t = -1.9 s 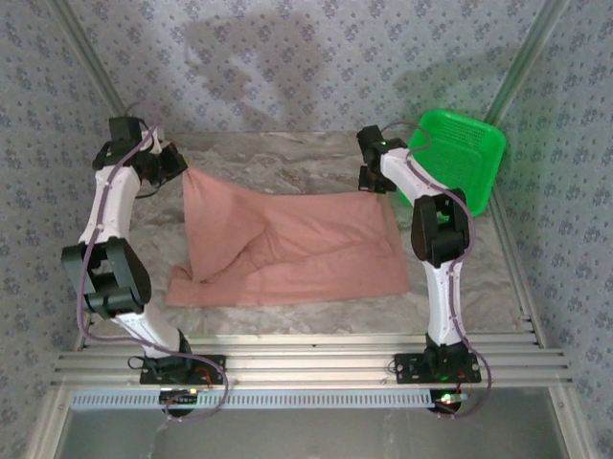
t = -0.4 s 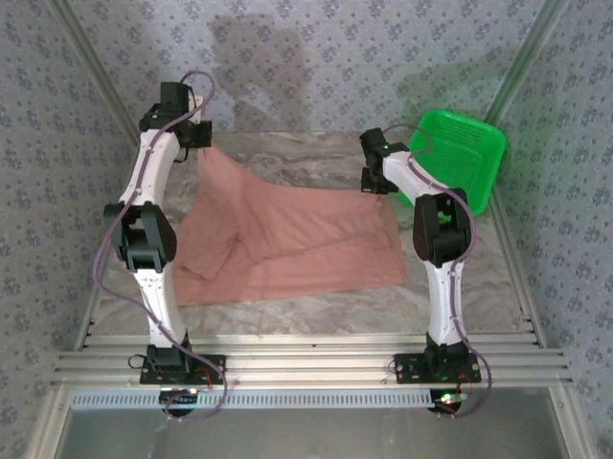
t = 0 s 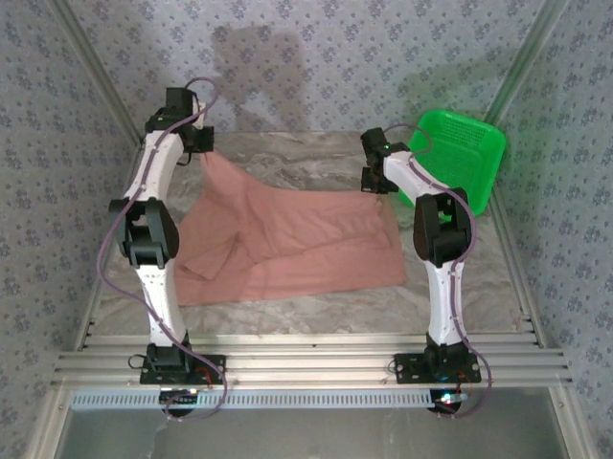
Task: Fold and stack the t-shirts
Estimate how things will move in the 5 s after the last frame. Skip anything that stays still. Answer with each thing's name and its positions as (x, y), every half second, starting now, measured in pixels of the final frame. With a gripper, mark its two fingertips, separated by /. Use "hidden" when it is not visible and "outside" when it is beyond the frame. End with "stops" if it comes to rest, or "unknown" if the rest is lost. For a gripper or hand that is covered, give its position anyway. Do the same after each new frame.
robot's left gripper: (203, 144)/(203, 144) (181, 148)/(201, 140) (197, 273)/(208, 253) (204, 277)/(211, 260) (206, 275)/(210, 265) (208, 271)/(210, 267) (205, 283)/(210, 271) (208, 278)/(212, 268) (208, 274)/(210, 268) (209, 267)/(209, 267) (196, 239)/(196, 239)

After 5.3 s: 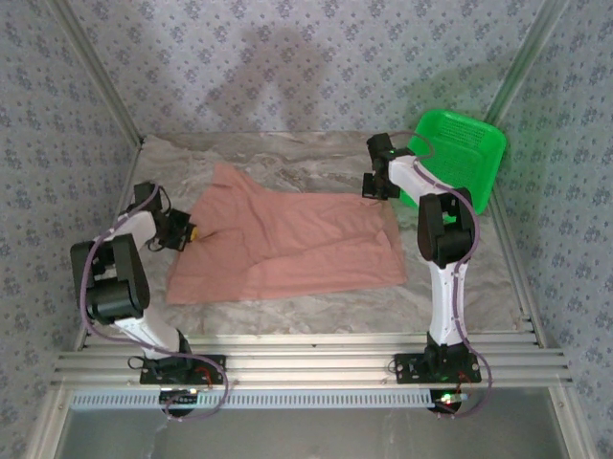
robot's left gripper: (194, 233)/(194, 233) (180, 231)/(185, 213) (194, 171)/(201, 154) (209, 168)/(222, 158) (206, 175)/(220, 167) (209, 170)/(221, 164) (217, 167)/(219, 166) (226, 162)/(226, 162) (215, 126)/(215, 126) (207, 144)/(207, 144) (191, 193)/(191, 193)
robot's right gripper: (377, 196)/(377, 196) (378, 196)/(379, 196) (377, 199)/(378, 199) (373, 202)/(373, 202) (368, 204)/(369, 204) (367, 205)/(368, 205) (368, 204)/(369, 204) (373, 202)/(373, 202) (377, 188)/(378, 188) (379, 185)/(380, 185) (387, 210)/(387, 210)

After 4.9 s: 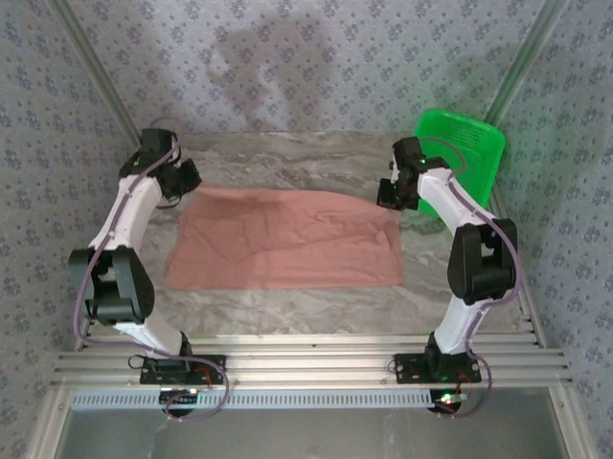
pink t-shirt: (284, 241) (280, 250) stops
robot's left gripper: (193, 182)/(193, 182) (177, 232)/(177, 232) (178, 251)/(178, 251) (180, 265)/(180, 265) (181, 274)/(181, 274) (176, 277)/(190, 260) (218, 235)/(235, 227) (222, 238)/(235, 236) (228, 244)/(232, 244) (236, 258)/(236, 258) (240, 280)/(253, 278)
robot's right gripper: (386, 205)/(386, 205) (389, 227)/(390, 227) (388, 242)/(389, 242) (390, 247)/(390, 247) (389, 247)/(389, 247) (378, 251)/(396, 253) (342, 226)/(371, 223) (340, 223)/(368, 221) (340, 216)/(368, 215) (338, 209)/(365, 207) (336, 215)/(363, 215)

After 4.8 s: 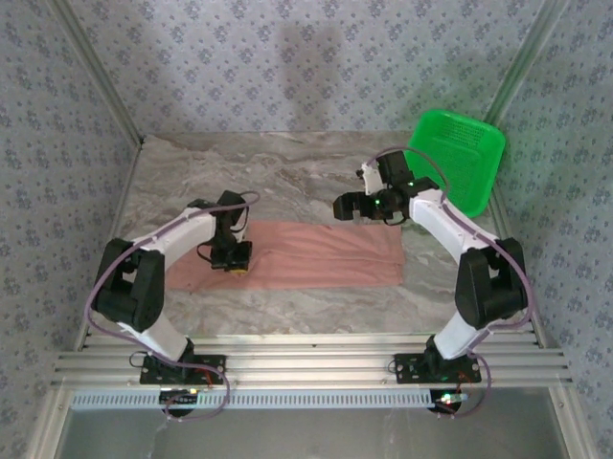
pink t-shirt: (282, 253) (280, 254) (280, 253) (280, 219) (264, 219) (260, 222) (255, 224) (252, 226) stops
robot's left gripper: (242, 271)/(243, 270) (228, 265)/(250, 256) (202, 257)/(218, 246) (211, 184)/(223, 175) (230, 155)/(237, 144) (230, 152)/(241, 134) (185, 179)/(203, 160) (214, 313)/(231, 297) (224, 317)/(239, 302) (230, 318)/(244, 306) (235, 310)/(235, 310)
robot's right gripper: (336, 212)/(364, 212) (336, 219)/(364, 220) (350, 241)/(377, 242) (332, 256)/(359, 261) (277, 268)/(302, 282) (257, 282)/(285, 295) (290, 278)/(317, 281) (280, 303)/(301, 302) (274, 306)/(295, 305) (275, 305)/(295, 305) (284, 307)/(285, 307)

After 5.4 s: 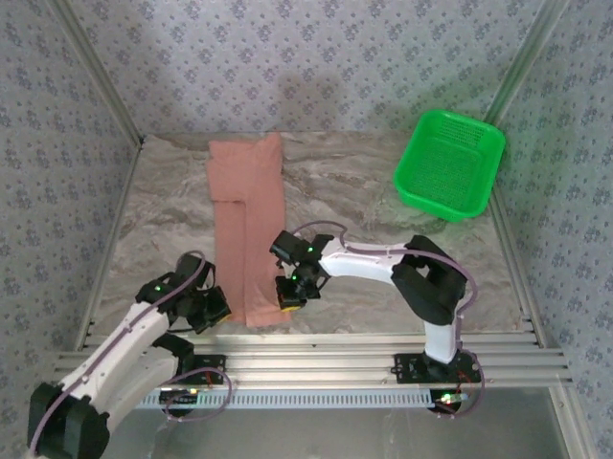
pink t-shirt: (249, 229) (249, 216) (248, 202) (246, 199) (246, 199) (246, 199) (246, 199) (246, 197) (248, 186) (249, 183) (252, 190)
robot's left gripper: (226, 315)/(226, 315) (226, 305)/(226, 305) (218, 248)/(218, 248) (211, 213)/(211, 213) (214, 203)/(214, 203) (192, 150)/(199, 137) (217, 231)/(220, 228) (219, 210)/(220, 209) (213, 172)/(219, 163) (221, 202)/(229, 190) (212, 212)/(225, 198)
robot's right gripper: (285, 309)/(286, 309) (287, 306)/(288, 306) (272, 241)/(272, 241) (275, 203)/(276, 203) (274, 195)/(274, 196) (285, 148)/(291, 158) (259, 200)/(259, 201) (263, 203)/(263, 204) (264, 163)/(268, 170) (261, 168)/(265, 174) (267, 205)/(270, 207)

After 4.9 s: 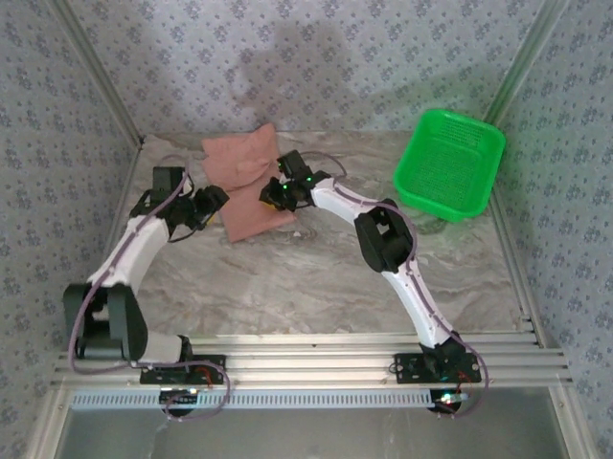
pink t-shirt: (249, 183) (265, 219) (278, 254) (278, 254) (278, 254) (278, 254) (278, 254) (278, 254) (278, 251) (279, 245) (278, 235)
robot's left gripper: (215, 214)/(226, 200) (219, 237)/(234, 225) (240, 274)/(251, 267) (257, 271)/(261, 268) (249, 232)/(256, 228) (232, 264)/(250, 250) (239, 324)/(256, 310) (245, 324)/(253, 317) (249, 306)/(249, 306) (251, 278)/(251, 278) (241, 245)/(241, 245)
robot's right gripper: (262, 200)/(267, 203) (282, 250)/(285, 251) (296, 286)/(304, 289) (307, 259)/(317, 262) (323, 278)/(334, 280) (313, 297)/(331, 302) (306, 307)/(323, 311) (308, 308)/(321, 311) (310, 308)/(311, 309) (301, 291)/(302, 291) (298, 250)/(299, 250)

